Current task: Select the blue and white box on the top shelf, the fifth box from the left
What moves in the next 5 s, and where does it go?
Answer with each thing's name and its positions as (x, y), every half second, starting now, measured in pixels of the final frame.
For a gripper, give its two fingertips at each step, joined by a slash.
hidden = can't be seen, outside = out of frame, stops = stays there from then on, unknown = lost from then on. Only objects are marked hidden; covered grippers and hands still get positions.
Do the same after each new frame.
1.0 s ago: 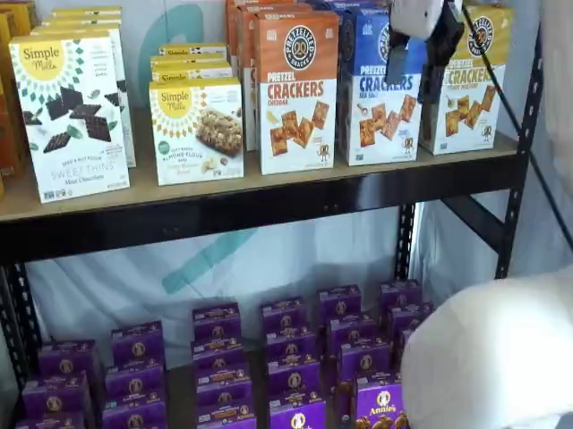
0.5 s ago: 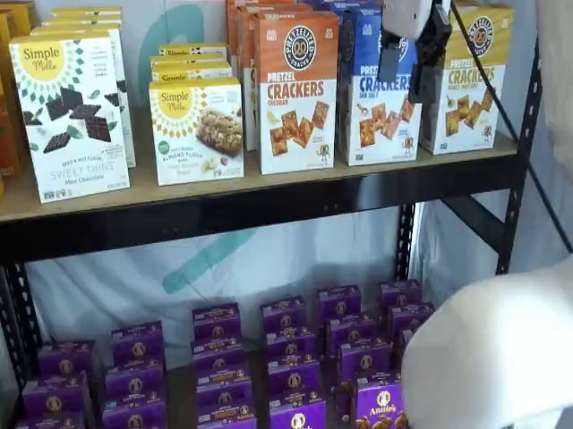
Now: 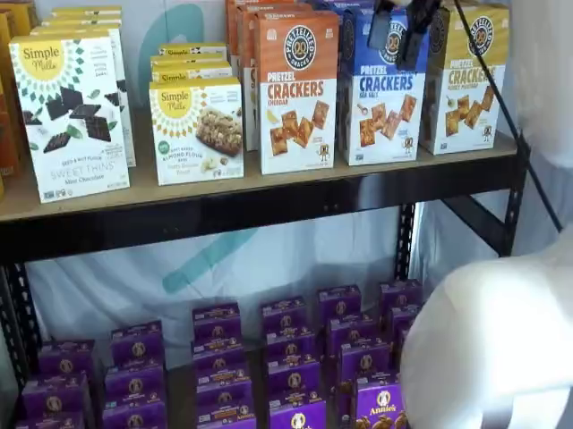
robot gripper: (376, 47)/(406, 70) (369, 19)/(397, 40) (367, 5)/(390, 27) (369, 1)/(387, 22) (371, 3)/(386, 23) (372, 7)/(385, 25) (374, 14)/(387, 32) (375, 22)/(388, 40) (377, 28)/(389, 46) stops

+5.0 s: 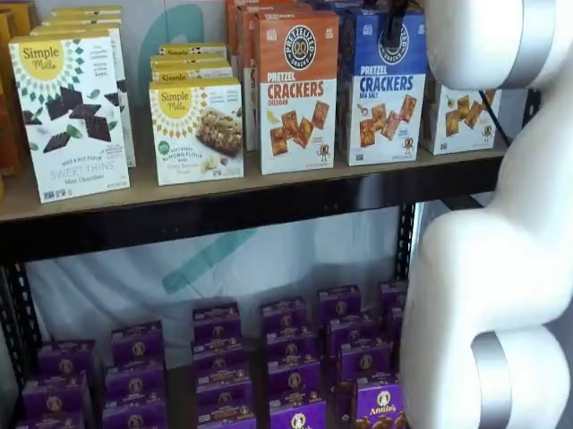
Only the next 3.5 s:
blue and white pretzel crackers box: (383, 86) (384, 87) (384, 86) (386, 85) (390, 86) (396, 88) (414, 102) (424, 114)
robot gripper: (379, 30)/(390, 47) (381, 38)/(388, 50) (382, 39)/(388, 50) (384, 37)/(390, 48) (388, 37)/(395, 47) (397, 37)/(403, 48) (416, 49)/(424, 61) (428, 59)/(436, 72)

